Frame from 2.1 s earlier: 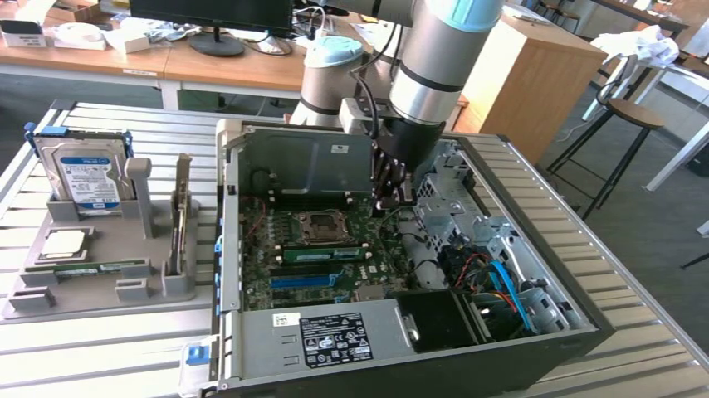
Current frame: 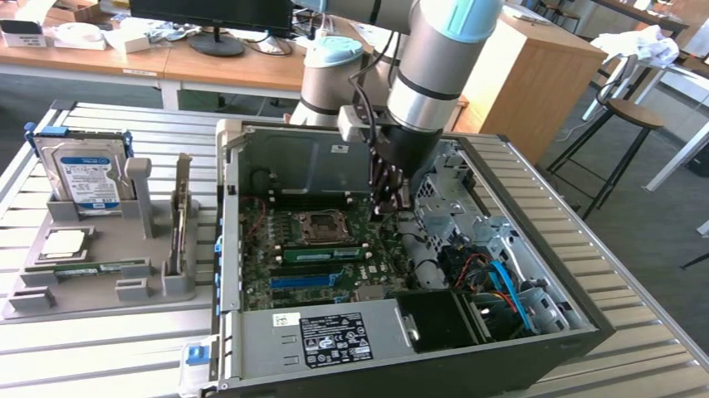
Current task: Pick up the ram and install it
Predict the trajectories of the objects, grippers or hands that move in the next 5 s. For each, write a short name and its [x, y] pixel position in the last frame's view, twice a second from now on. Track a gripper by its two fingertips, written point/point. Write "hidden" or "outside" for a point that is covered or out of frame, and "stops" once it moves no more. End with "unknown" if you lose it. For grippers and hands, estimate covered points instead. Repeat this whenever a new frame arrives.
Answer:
robot gripper: [376, 220]/[374, 217] [374, 221]/[373, 218] [374, 221]/[373, 218] [374, 222]/[373, 218] [374, 223]/[373, 220] [373, 227]/[372, 223] [372, 229]/[370, 226] [370, 231]/[369, 228] [369, 233]/[368, 230] stops

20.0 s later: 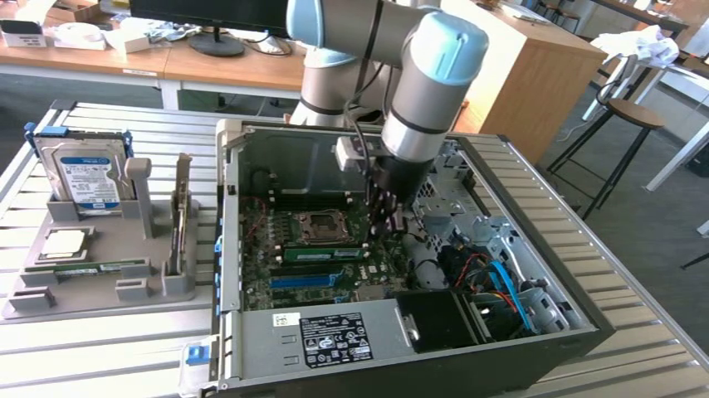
robot gripper: [371, 239]/[370, 235] [374, 231]/[373, 227] [376, 226]/[375, 223] [376, 224]/[375, 221] [375, 224]/[374, 221] [366, 224]/[365, 221] [352, 224]/[351, 221] [340, 225]/[339, 222] [329, 226]/[329, 222] [321, 226]/[321, 222] [316, 227]/[316, 223]

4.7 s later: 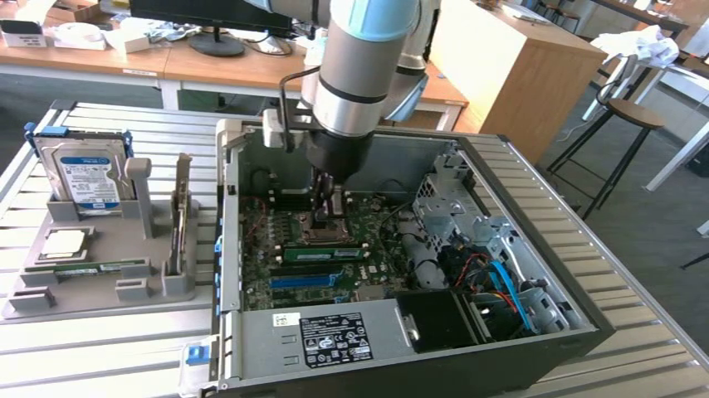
robot gripper: [318, 227]/[318, 223] [315, 227]/[315, 223] [315, 227]/[315, 223] [314, 229]/[314, 225] [313, 231]/[313, 227] [312, 232]/[312, 229] [312, 234]/[312, 230] [312, 236]/[312, 232] stops

